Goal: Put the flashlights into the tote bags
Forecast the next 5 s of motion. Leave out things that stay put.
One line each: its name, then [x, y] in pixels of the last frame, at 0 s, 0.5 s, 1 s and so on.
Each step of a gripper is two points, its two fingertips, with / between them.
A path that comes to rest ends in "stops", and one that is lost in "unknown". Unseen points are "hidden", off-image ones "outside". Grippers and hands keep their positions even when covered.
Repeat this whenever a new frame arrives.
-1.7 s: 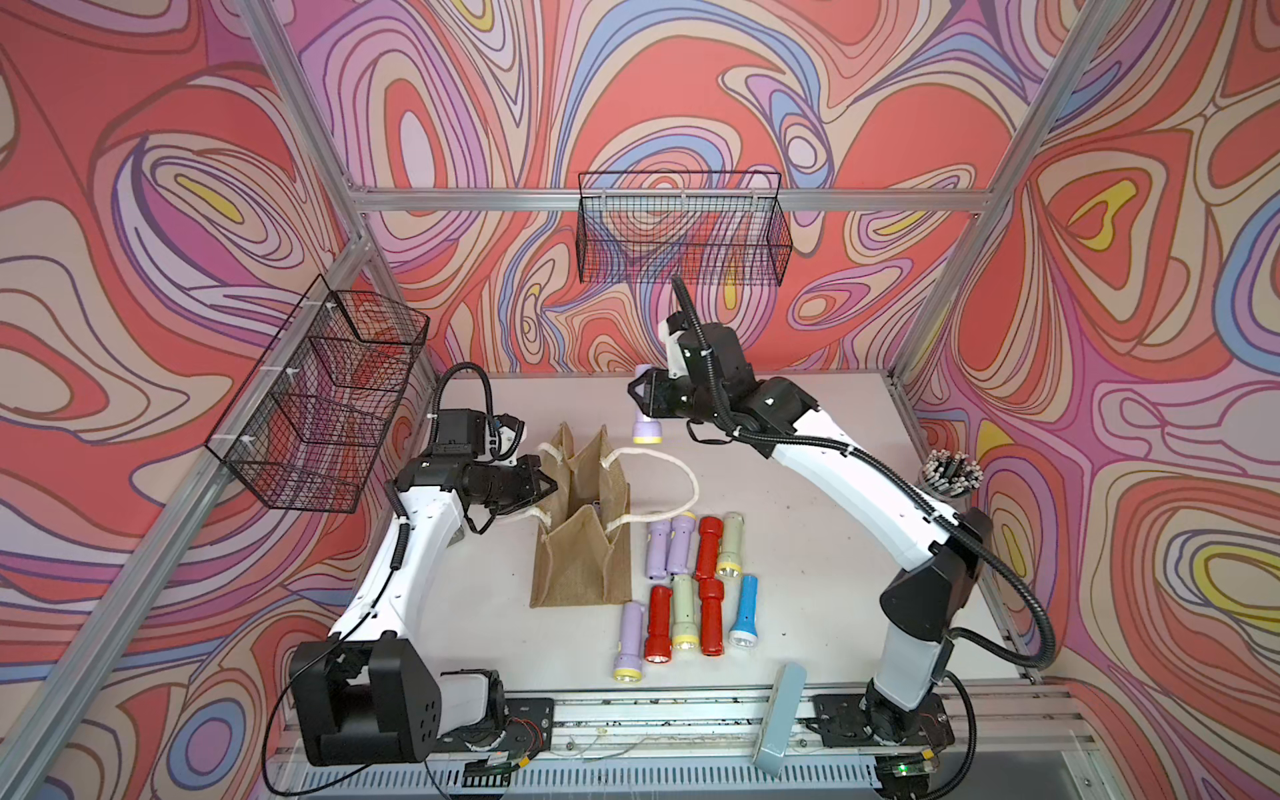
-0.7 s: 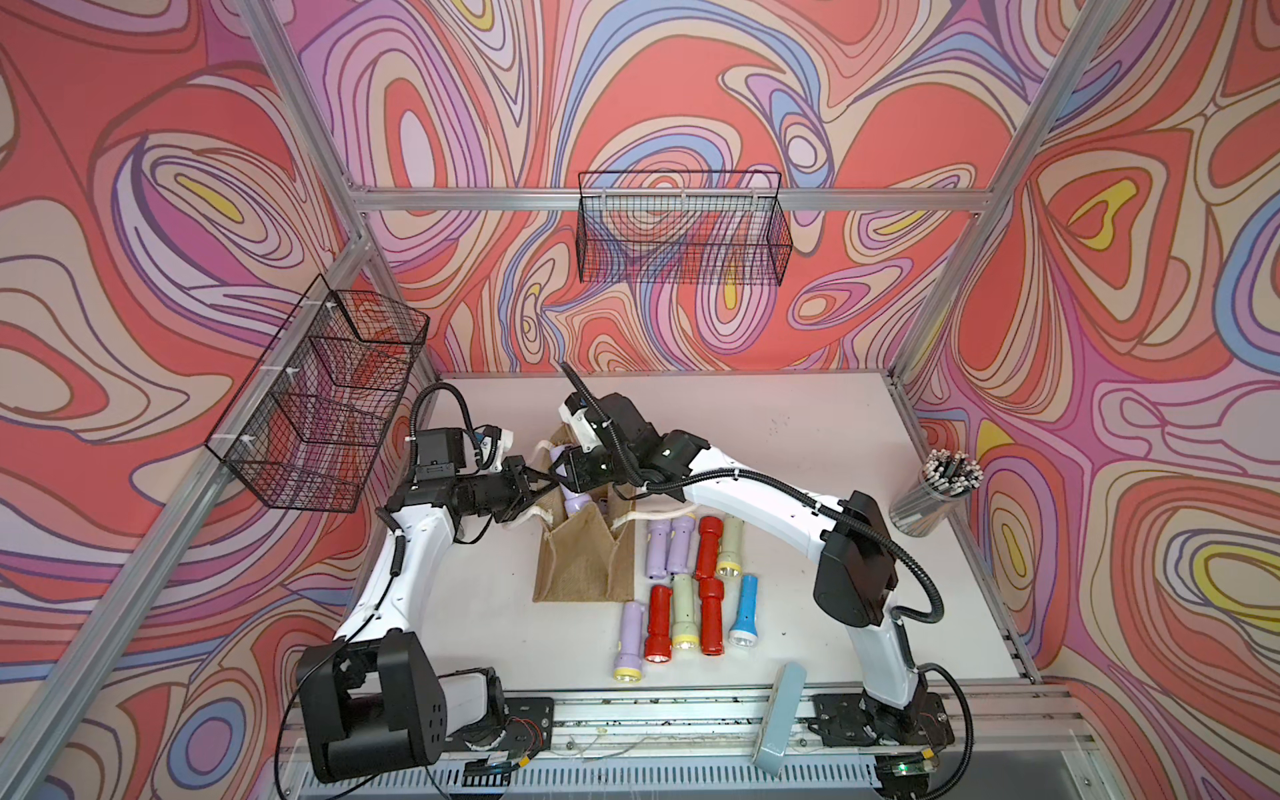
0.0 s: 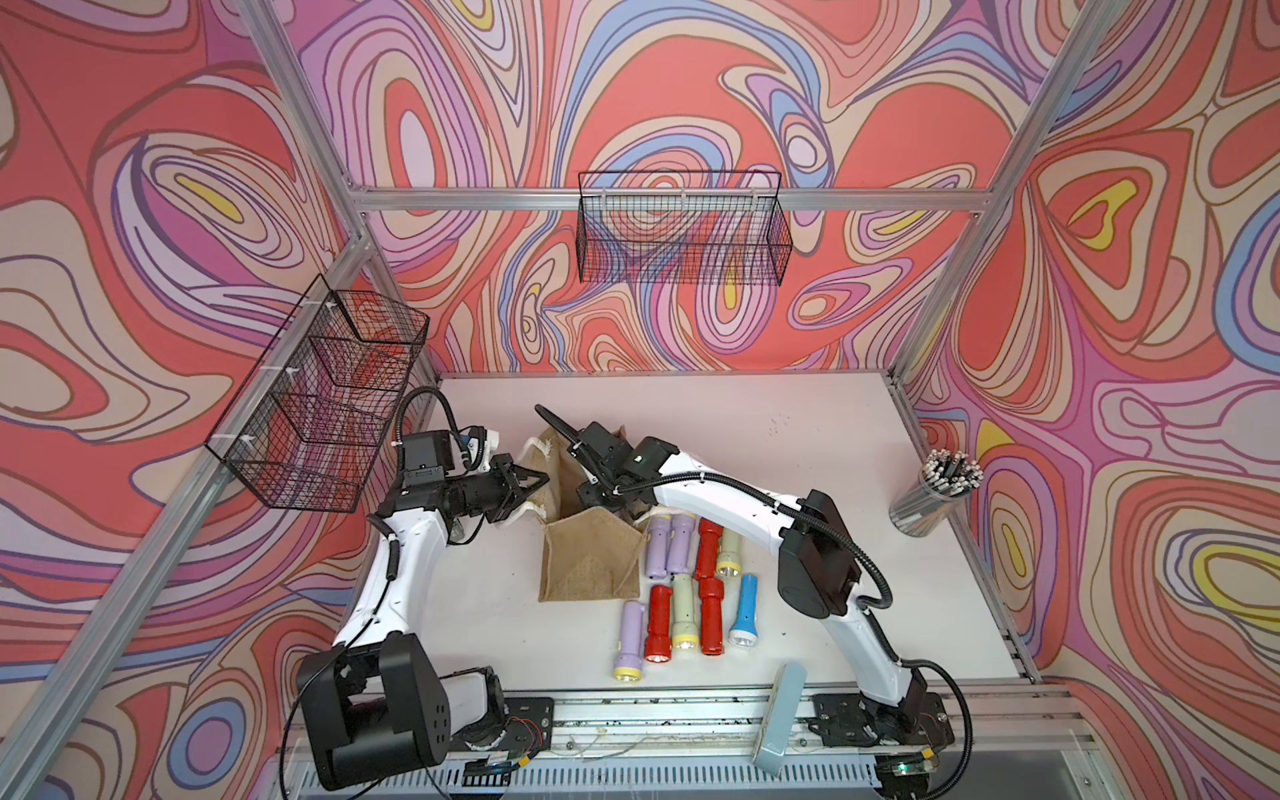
right gripper: [582, 498]/[602, 508] [585, 502]/[605, 510] [588, 506]/[608, 512] [576, 494]/[599, 503] [570, 463]/[591, 477] [644, 440]/[663, 455] [726, 469]/[746, 481] [746, 540]/[769, 550] [744, 579]/[768, 588] [733, 590]/[760, 597] [736, 596]/[761, 600]

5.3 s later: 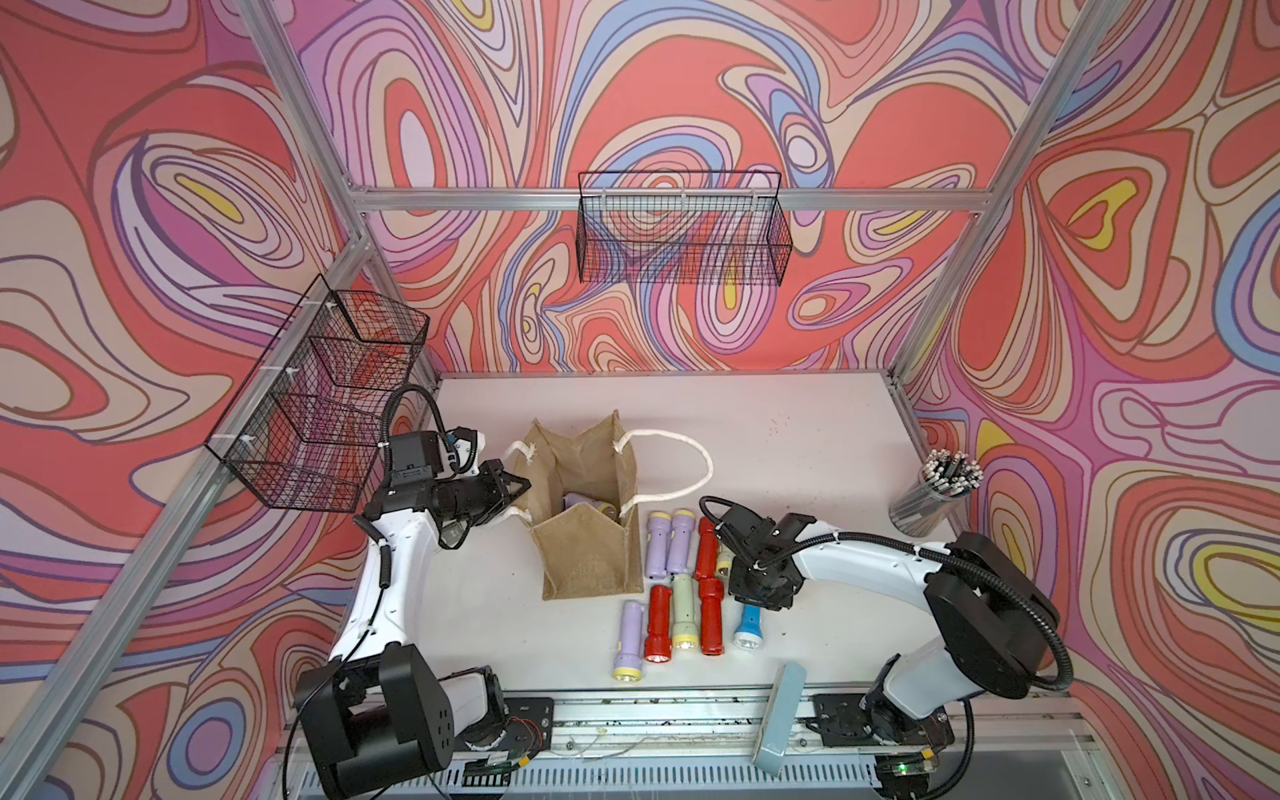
blue flashlight: [750, 612] [788, 552] [808, 456] [720, 402] [640, 414] [582, 454] [585, 477] hidden hidden hidden [608, 506]
right gripper: [738, 598]/[762, 602] [776, 540]/[800, 547] [796, 440]/[820, 448] [710, 384]/[732, 394] [628, 392]/[650, 402] [568, 434]/[592, 442] [571, 469]/[595, 475] [590, 490]/[612, 496] [596, 494]/[619, 498] [591, 488]/[615, 496] [604, 448]/[627, 459]

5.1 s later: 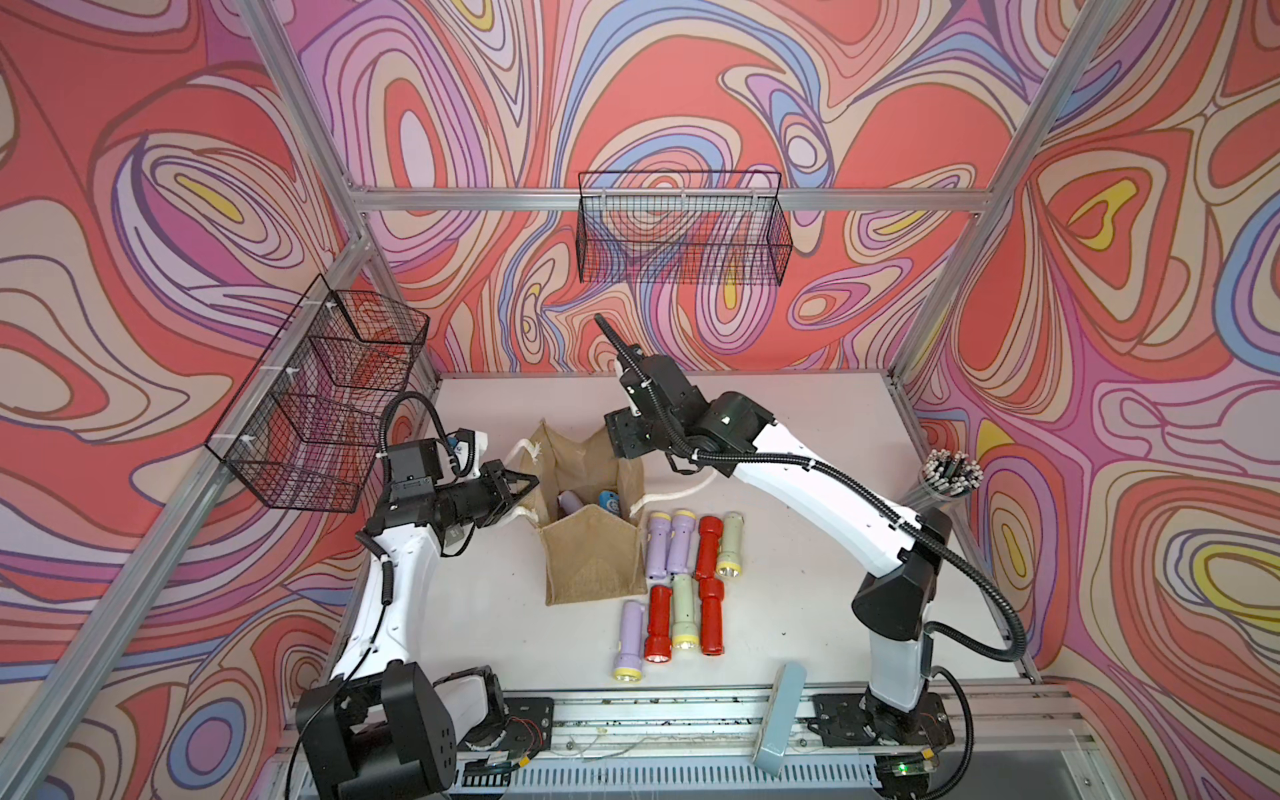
pale green flashlight: [730, 544] [730, 544] [730, 544] [730, 544] [732, 545] [739, 547] [748, 550] [748, 550] [754, 539] [774, 485] [772, 434]
right gripper: [608, 438]/[630, 450] [706, 441]/[727, 453] [752, 484]/[775, 494] [734, 515]/[758, 524] [727, 528]/[752, 536] [729, 533]/[755, 539] [736, 536]/[762, 542] [738, 536]/[762, 542] [742, 525]/[766, 531] [760, 471]/[784, 477] [758, 419]/[782, 427]

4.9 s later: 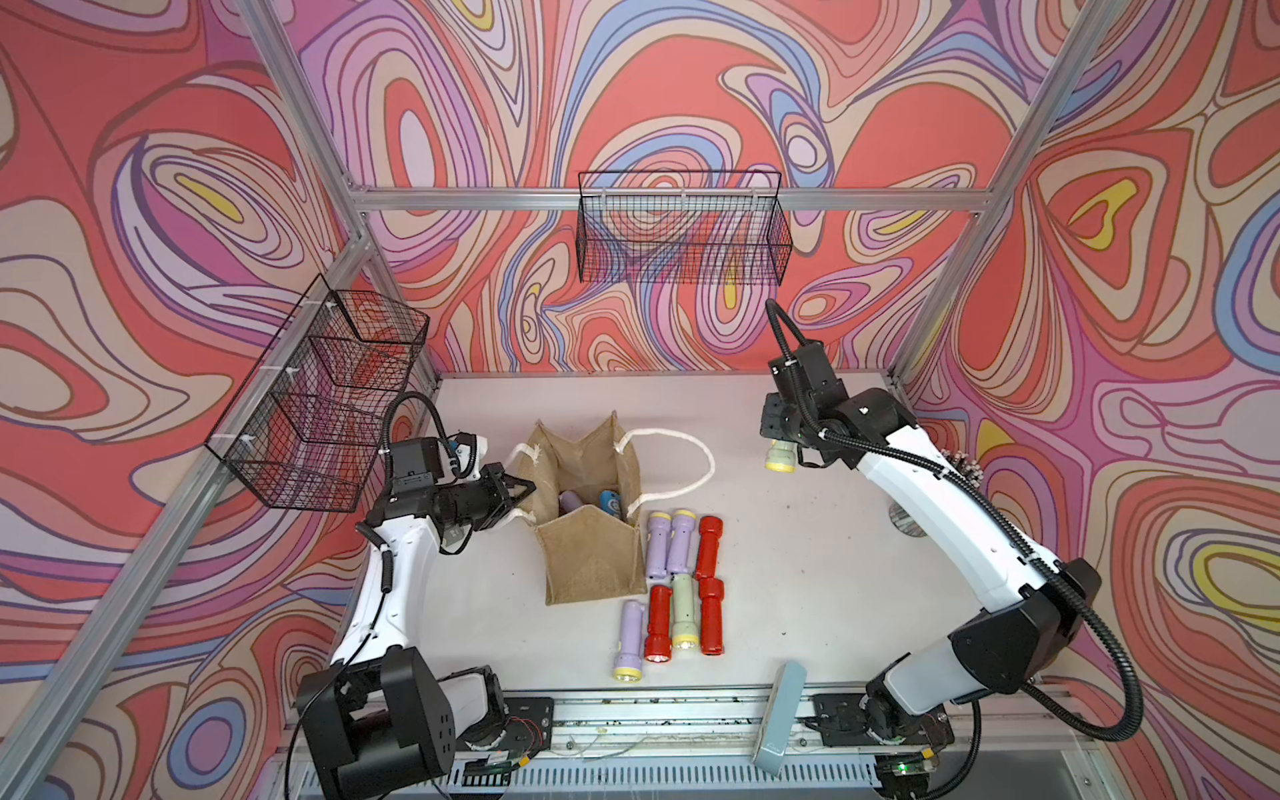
pale green flashlight: [782, 440] [734, 410] [646, 412] hidden hidden hidden hidden hidden hidden hidden hidden
right gripper: [768, 426]/[792, 434] [720, 390]/[744, 400] [626, 390]/[652, 402] [595, 439]/[619, 449] [564, 488]/[587, 497] [562, 498]/[584, 506] [578, 502]/[598, 512] [576, 502]/[600, 512] [558, 493]/[581, 503] [548, 473]/[570, 487] [572, 448]/[593, 469]

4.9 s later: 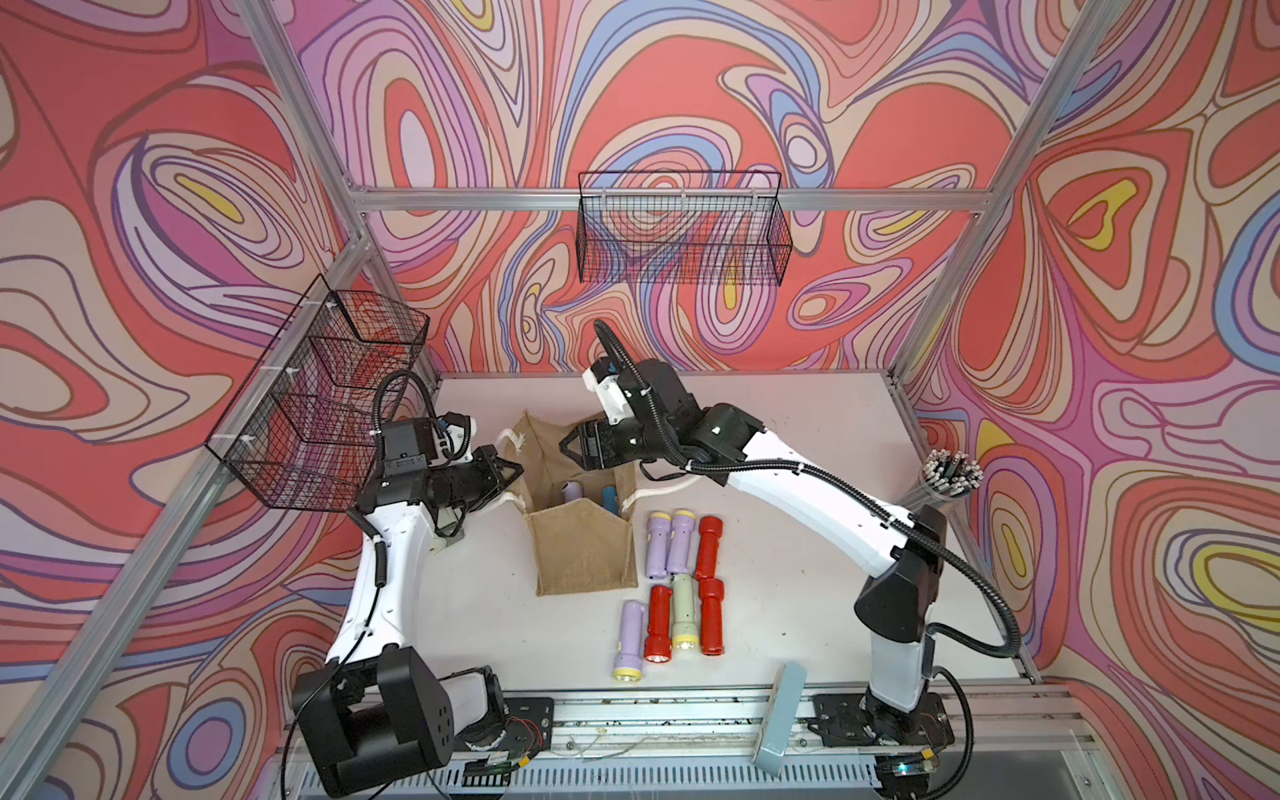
right gripper: [560, 444]/[582, 464] [618, 464]/[638, 488] [620, 548]/[640, 570] [621, 568]/[642, 588] [622, 588]/[645, 605] [611, 615]/[641, 628] [609, 635]/[641, 642] [612, 638]/[644, 641] [613, 638]/[644, 639] stops

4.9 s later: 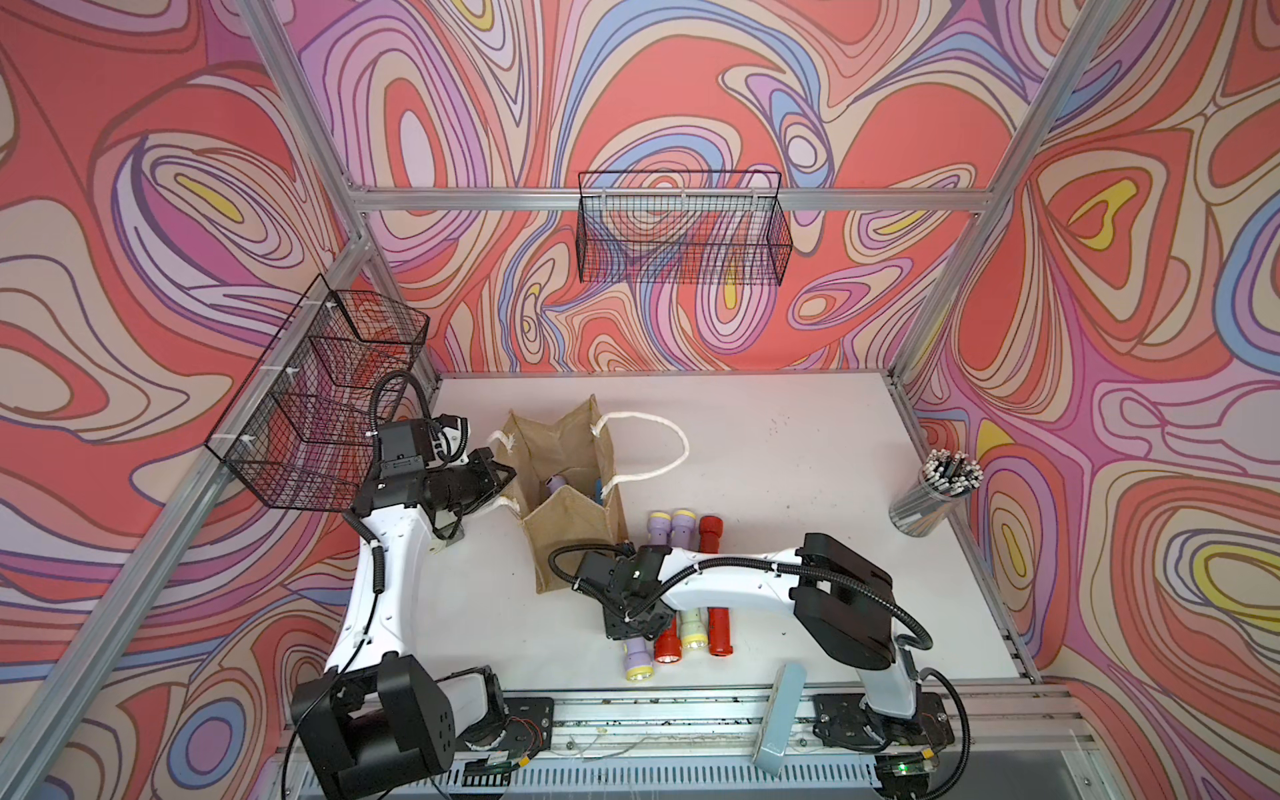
purple flashlight: [634, 640] [628, 628] [686, 578] [732, 468] [624, 423] [586, 442] [566, 476] [574, 482] stops
right gripper: [618, 632]/[644, 632] [614, 620]/[640, 620] [670, 568]/[698, 574] [718, 458]/[744, 464] [606, 406]/[632, 416] [572, 430]/[597, 440] [558, 472]/[580, 482] [574, 479]/[595, 489] [581, 485]/[602, 495] stops

